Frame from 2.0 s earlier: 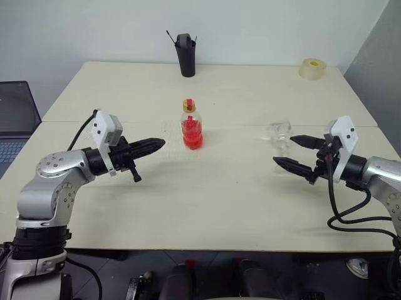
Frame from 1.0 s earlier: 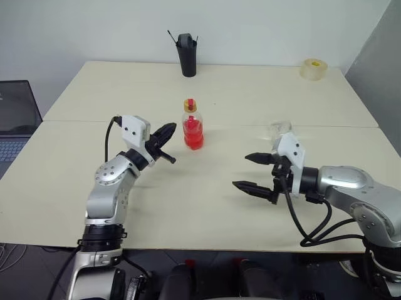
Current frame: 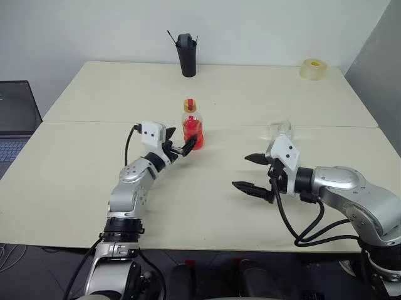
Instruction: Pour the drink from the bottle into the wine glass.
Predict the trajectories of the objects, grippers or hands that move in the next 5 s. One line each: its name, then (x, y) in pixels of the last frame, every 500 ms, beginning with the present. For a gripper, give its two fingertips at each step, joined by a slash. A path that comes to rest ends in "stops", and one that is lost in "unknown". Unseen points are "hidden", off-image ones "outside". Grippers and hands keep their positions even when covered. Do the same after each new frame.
plastic bottle of red drink: (192, 126) (189, 124) (192, 125) (209, 137) (219, 142) (222, 144) (235, 161) (237, 159) stops
yellow bottle cap with red mark: (189, 104) (184, 101) (189, 102) (208, 112) (219, 116) (225, 118) (240, 137) (242, 134) (244, 133) stops
left gripper: (175, 127)/(197, 134) (178, 125)/(201, 129) (181, 124)/(202, 127) (203, 135)/(220, 145) (213, 140)/(229, 153) (216, 142)/(233, 154) (229, 159)/(242, 172) (231, 158)/(246, 171) (233, 157)/(247, 170) stops
right gripper: (244, 157)/(231, 182) (242, 159)/(229, 184) (248, 141)/(232, 164) (239, 115)/(219, 135) (233, 107)/(214, 123) (227, 112)/(217, 121) (237, 131)/(234, 145) (246, 115)/(239, 145) (253, 121)/(229, 144) (257, 119)/(231, 140) (260, 123)/(231, 133)

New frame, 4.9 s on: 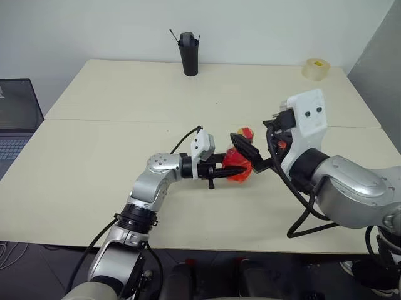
plastic bottle of red drink: (239, 159) (241, 158) (245, 160) (250, 164) (252, 147) (251, 148) (250, 150) (250, 150) (249, 150) (250, 151) (253, 153)
yellow bottle cap with red mark: (245, 134) (249, 134) (253, 139) (266, 146) (261, 125) (260, 125) (260, 126) (258, 127) (257, 126) (259, 126) (262, 128)
left gripper: (234, 157)/(247, 169) (234, 156)/(249, 167) (237, 158)/(250, 170) (240, 161)/(253, 174) (241, 145)/(257, 156) (241, 146)/(257, 158) (241, 148)/(257, 159) (241, 149)/(257, 160) (240, 149)/(256, 159) (241, 149)/(257, 160) (243, 151)/(260, 162)
right gripper: (263, 122)/(230, 134) (251, 126)/(237, 131) (248, 129)/(244, 142) (260, 136)/(259, 151) (280, 86)/(264, 113) (270, 92)/(249, 115) (260, 99)/(235, 118) (271, 117)/(248, 138) (271, 113)/(248, 135) (259, 100)/(234, 118) (271, 108)/(247, 127)

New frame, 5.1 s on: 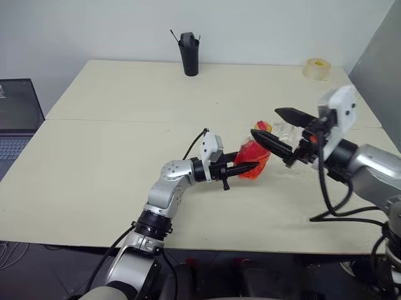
plastic bottle of red drink: (254, 154) (252, 152) (251, 152) (252, 152) (251, 153) (232, 140) (187, 116) (143, 124) (134, 130) stops
yellow bottle cap with red mark: (263, 128) (261, 128) (261, 127) (261, 128) (270, 160) (279, 198) hidden (228, 140) (215, 137) stops
left gripper: (244, 152)/(260, 163) (242, 150)/(259, 162) (241, 150)/(258, 161) (242, 151)/(258, 163) (241, 151)/(257, 162) (222, 140)/(238, 148) (176, 121)/(194, 122) (130, 127)/(151, 127) (124, 137)/(149, 137) (128, 148)/(152, 150) (147, 151)/(169, 163)
right gripper: (274, 110)/(251, 130) (267, 109)/(244, 134) (257, 103)/(234, 123) (268, 111)/(246, 130) (288, 128)/(268, 148) (270, 129)/(250, 150) (246, 129)/(225, 147) (223, 126)/(201, 142) (219, 129)/(198, 146) (221, 131)/(202, 148) (235, 133)/(217, 150)

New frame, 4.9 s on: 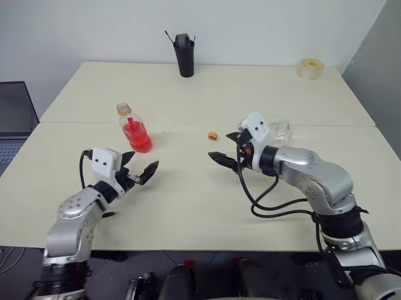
yellow bottle cap with red mark: (213, 136) (217, 136) (217, 136) (217, 136) (217, 136) hidden hidden (222, 131) stops
clear wine glass: (282, 144) (282, 144) (282, 144) (282, 143) (262, 110) (209, 112) (216, 123) (237, 133) (250, 150) (257, 162) (259, 166)
left gripper: (135, 151)/(159, 161) (194, 149)/(210, 173) (206, 150)/(220, 175) (204, 145)/(219, 170) (200, 144)/(216, 169) (194, 144)/(209, 168) (192, 143)/(208, 167) (194, 142)/(209, 166) stops
right gripper: (226, 135)/(208, 153) (275, 127)/(254, 138) (286, 134)/(279, 140) (284, 142)/(280, 146) (265, 120)/(261, 123) (216, 123)/(209, 125) (225, 132)/(218, 135) (244, 141)/(238, 144) (255, 156)/(251, 160) (263, 166)/(259, 170) (270, 164)/(258, 177)

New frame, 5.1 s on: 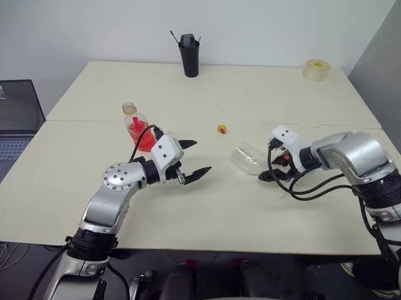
clear wine glass: (259, 166) (259, 166) (259, 166) (259, 166) (243, 139) (217, 94) (215, 119) (228, 127) stops
left gripper: (197, 142)/(212, 167) (200, 142)/(214, 166) (203, 143)/(217, 168) (206, 145)/(219, 171) (200, 141)/(215, 165) (190, 134)/(208, 156) (186, 137)/(204, 158) (185, 136)/(204, 157) (187, 134)/(205, 154) (181, 133)/(200, 151) (128, 140)/(156, 146)
right gripper: (271, 163)/(258, 178) (268, 166)/(264, 172) (269, 166)/(266, 172) (274, 170)/(270, 175) (256, 150)/(251, 154) (224, 114)/(217, 118) (222, 133)/(216, 136) (231, 140)/(224, 142) (231, 140)/(224, 142) (239, 147)/(221, 159) (281, 98)/(262, 124)

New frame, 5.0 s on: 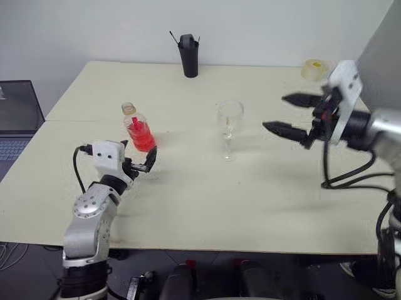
plastic bottle of red drink: (138, 128) (138, 128) (138, 128) (148, 120) (160, 109) (172, 99) (186, 97) (193, 91) (202, 86) stops
left gripper: (128, 140)/(156, 146) (117, 139)/(148, 141) (124, 133)/(150, 136) (136, 122)/(160, 124) (149, 109)/(172, 112) (163, 96)/(183, 100) (180, 90)/(192, 100) (191, 79)/(195, 95) (201, 71)/(200, 89) (202, 71)/(199, 89) (206, 73)/(200, 91)
right gripper: (281, 98)/(262, 124) (243, 96)/(229, 127) (239, 99)/(226, 128) (246, 101)/(232, 129) (254, 103)/(239, 130) (262, 106)/(247, 131) (264, 113)/(247, 139) (264, 118)/(245, 144) (259, 123)/(240, 149) (261, 124)/(241, 149) (262, 126)/(242, 151)

